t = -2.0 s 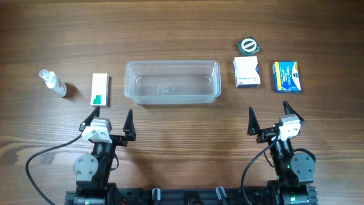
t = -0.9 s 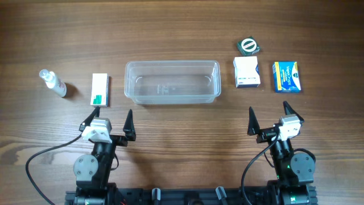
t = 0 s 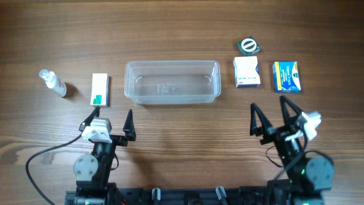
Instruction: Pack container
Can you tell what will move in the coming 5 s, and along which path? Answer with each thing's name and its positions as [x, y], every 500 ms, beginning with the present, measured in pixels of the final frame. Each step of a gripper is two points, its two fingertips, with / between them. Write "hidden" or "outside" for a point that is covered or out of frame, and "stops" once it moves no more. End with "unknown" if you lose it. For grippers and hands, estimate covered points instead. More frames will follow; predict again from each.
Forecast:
white medicine box with dark blue trim: [247, 72] [247, 72] [247, 72] [247, 71] [241, 59] [199, 67] [173, 71] [175, 80] [176, 87] stops
robot's right gripper: [254, 103]/[281, 96] [241, 58]/[269, 55] [238, 75]/[263, 72] [241, 75]/[258, 73] [246, 57]/[264, 56] [179, 71]/[198, 71] [166, 75]/[183, 76] [167, 84]/[185, 85] [165, 83]/[186, 84] [192, 51]/[201, 52] [292, 52]/[326, 54]

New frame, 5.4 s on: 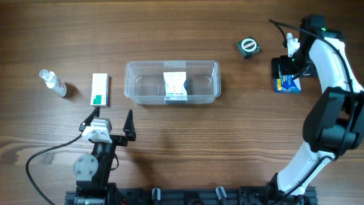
blue and yellow VapoDrops box: [287, 77] [287, 77] [287, 77] [286, 77] [275, 55] [236, 52] [203, 66] [177, 77] stops
robot's right gripper: [274, 77]/[301, 75] [271, 76]/[298, 74] [276, 75]/[303, 74] [275, 79]/[295, 78] [268, 61]/[287, 64] [182, 59]/[203, 58] [167, 73]/[188, 74] [168, 78]/[188, 79] [167, 80]/[188, 81] [167, 80]/[189, 80] [171, 74]/[171, 74]

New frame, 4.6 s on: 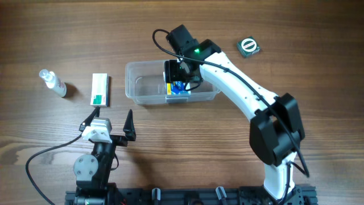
robot's right gripper: [169, 77]/[187, 76] [171, 76]/[171, 76] [172, 80]/[172, 80] [170, 81]/[171, 81] [170, 81]/[170, 81] [177, 50]/[191, 49] [241, 28]/[273, 21] [242, 48]/[264, 35] [237, 52]/[258, 40] [240, 51]/[260, 39] [238, 54]/[257, 44]

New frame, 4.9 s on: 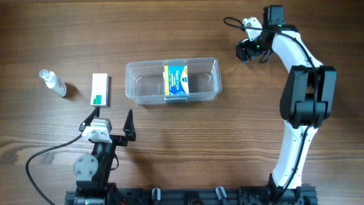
small dark green box with round white logo: [248, 47] [248, 47] hidden hidden hidden [205, 85] stops
robot's left gripper: [100, 107]/[130, 110] [100, 107]/[130, 110] [100, 107]/[130, 110] [100, 107]/[130, 110] [100, 107]/[130, 110] [100, 107]/[130, 110] [100, 107]/[130, 110] [100, 107]/[130, 110] [112, 106]/[141, 117] [82, 91]/[115, 87] [73, 81]/[100, 70]
robot's right gripper: [238, 55]/[258, 44] [241, 51]/[254, 44] [242, 43]/[259, 40] [195, 68]/[213, 68] [195, 74]/[212, 75] [188, 72]/[209, 72] [277, 54]/[310, 65] [292, 60]/[320, 76] [292, 57]/[320, 73] stops

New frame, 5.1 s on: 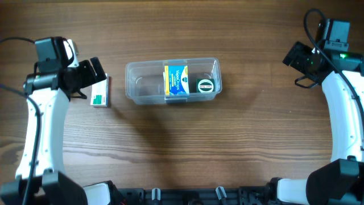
slim white and green box: [100, 90] [100, 90] [100, 90] [100, 90] [98, 90] [94, 57] [149, 73] [151, 85] stops
robot's left gripper: [75, 79]/[102, 69] [86, 86]/[111, 82] [87, 88]/[112, 87] [89, 92]/[113, 91] [95, 91]/[107, 91] [90, 58]/[104, 58] [147, 73]/[159, 73] [143, 78]/[156, 76] [130, 68]/[158, 65] [27, 81]/[54, 61] [29, 79]/[59, 71]

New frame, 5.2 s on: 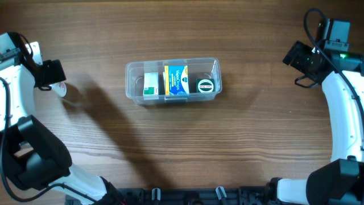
small white bottle with clear cap: [54, 83] [54, 83] [54, 83] [58, 76] [88, 63] [131, 59] [139, 69] [143, 74] [146, 77] stops
robot's left gripper: [35, 82]/[62, 74] [36, 78]/[60, 71] [43, 77]/[54, 74] [45, 75]/[52, 73] [49, 48]/[56, 46] [141, 52]/[148, 54] [127, 57]/[135, 56] [124, 62]/[133, 60] [116, 62]/[142, 57] [64, 112]/[102, 103] [62, 181]/[101, 177]

